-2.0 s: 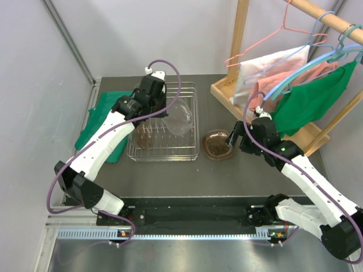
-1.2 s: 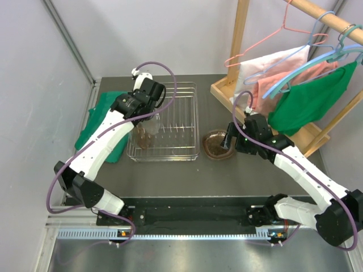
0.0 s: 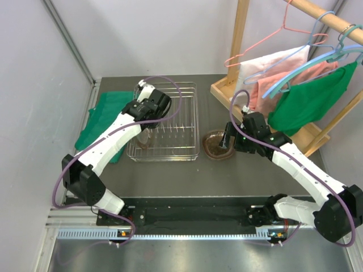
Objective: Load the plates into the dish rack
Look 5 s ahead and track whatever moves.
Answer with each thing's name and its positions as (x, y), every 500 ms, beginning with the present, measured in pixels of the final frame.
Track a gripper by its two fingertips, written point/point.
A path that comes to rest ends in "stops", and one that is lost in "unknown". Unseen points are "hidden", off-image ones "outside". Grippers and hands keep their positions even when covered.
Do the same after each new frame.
robot's left gripper: (131, 120)/(132, 120) (138, 122)/(138, 122) (137, 124)/(145, 126) (136, 118)/(159, 118) (141, 128)/(163, 128) (143, 128)/(165, 128) (145, 129)/(166, 129) (145, 129)/(166, 129) (145, 129)/(166, 129) (147, 129)/(168, 129) (149, 129)/(170, 129)
robot's right gripper: (220, 145)/(238, 148) (220, 145)/(238, 148) (222, 147)/(240, 149) (230, 147)/(244, 149) (231, 145)/(240, 146) (233, 139)/(236, 139) (236, 137)/(237, 137) (231, 140)/(231, 140) (230, 138)/(231, 138) (235, 140)/(235, 140) (237, 136)/(237, 136)

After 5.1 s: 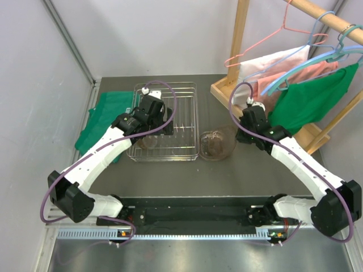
brown glass plate: (220, 142) (223, 140) (226, 136) (223, 135) (221, 134) (221, 133) (211, 130) (188, 123) (176, 122) (166, 122) (156, 122)
robot's left gripper: (150, 129)/(171, 129) (157, 128)/(177, 128) (173, 127)/(192, 126) (194, 126)/(209, 123) (211, 135)/(219, 133) (212, 130)/(213, 130) (199, 129)/(199, 129) (176, 121)/(176, 121) (164, 118)/(165, 118) (155, 118)/(156, 118) (146, 117)/(146, 117)
robot's right gripper: (237, 136)/(237, 136) (240, 136)/(240, 136) (242, 132)/(242, 132) (240, 131)/(240, 131) (239, 131)/(239, 131) (241, 131)/(241, 131) (234, 133)/(242, 135) (234, 138)/(248, 141) (232, 145)/(249, 149) stops

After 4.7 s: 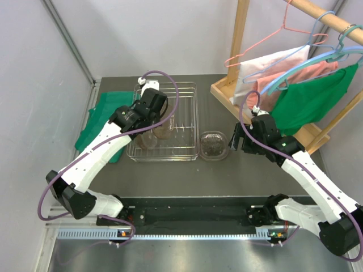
brown glass plate: (163, 122) (153, 122) (150, 126) (151, 130) (155, 136) stops
robot's left gripper: (152, 119)/(152, 119) (142, 118)/(143, 118) (141, 119)/(141, 119) (145, 122)/(145, 122) (148, 128)/(153, 128) (147, 125)/(162, 125) (148, 118)/(170, 117) (156, 120)/(176, 119) (154, 123)/(174, 121) stops
robot's right gripper: (230, 144)/(248, 147) (231, 145)/(249, 148) (229, 146)/(247, 149) (228, 146)/(246, 149) (228, 146)/(246, 149) (226, 147)/(244, 150) (224, 148)/(239, 150) (226, 151)/(231, 151) (228, 147)/(231, 147) (229, 148)/(230, 148) (232, 146)/(232, 146)

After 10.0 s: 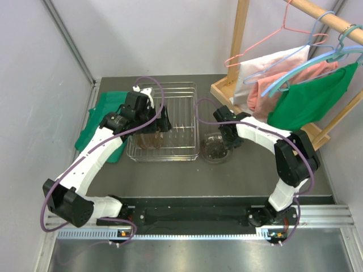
robot's right gripper: (230, 148)/(234, 147) (228, 143)/(230, 142) (230, 139)/(231, 139) (234, 142)/(234, 142) (234, 148)/(234, 147) (231, 147)/(237, 146) (227, 141)/(230, 140) (230, 140)/(230, 140) (233, 136)/(233, 136) (234, 147)/(241, 147) (228, 144)/(233, 144)

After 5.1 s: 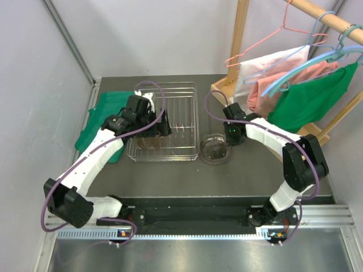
clear glass plate: (216, 149) (216, 148) (219, 147) (221, 147) (220, 147) (218, 147) (221, 146) (225, 139) (223, 133) (212, 132) (202, 131)
robot's left gripper: (152, 134)/(171, 132) (152, 134)/(171, 132) (152, 134)/(171, 132) (152, 134)/(171, 132) (152, 134)/(171, 132) (152, 134)/(171, 132) (152, 134)/(171, 132) (154, 134)/(173, 132) (164, 129)/(181, 126) (179, 131)/(193, 126) (188, 132)/(198, 128)
robot's right gripper: (229, 145)/(232, 144) (231, 145)/(231, 145) (237, 143)/(237, 143) (239, 145)/(240, 145) (235, 145)/(238, 144) (235, 147)/(235, 147) (238, 145)/(238, 145) (242, 137)/(242, 137) (241, 135)/(241, 135) (225, 134)/(225, 134) (218, 133)/(218, 133)

